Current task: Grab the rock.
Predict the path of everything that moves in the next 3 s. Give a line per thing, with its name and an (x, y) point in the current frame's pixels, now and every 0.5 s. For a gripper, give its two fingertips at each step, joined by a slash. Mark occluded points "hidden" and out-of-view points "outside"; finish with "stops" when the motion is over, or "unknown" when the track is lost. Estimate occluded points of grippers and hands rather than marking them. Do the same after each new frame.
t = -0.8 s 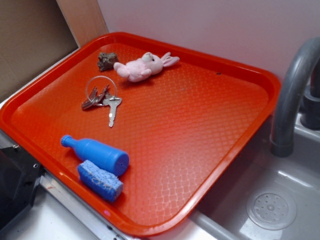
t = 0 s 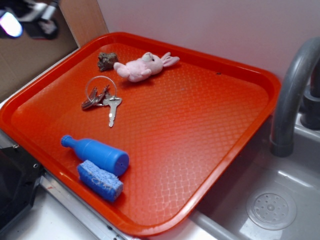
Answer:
brown rock: (107, 61) (107, 61) (107, 61) (107, 61) (101, 52) (94, 40) (90, 32)
robot's right gripper: (18, 23)/(47, 23) (61, 34)/(91, 32) (80, 35)/(109, 35) (96, 46)/(123, 49) (105, 55)/(128, 59) (98, 55)/(117, 59) (84, 2)/(107, 5)

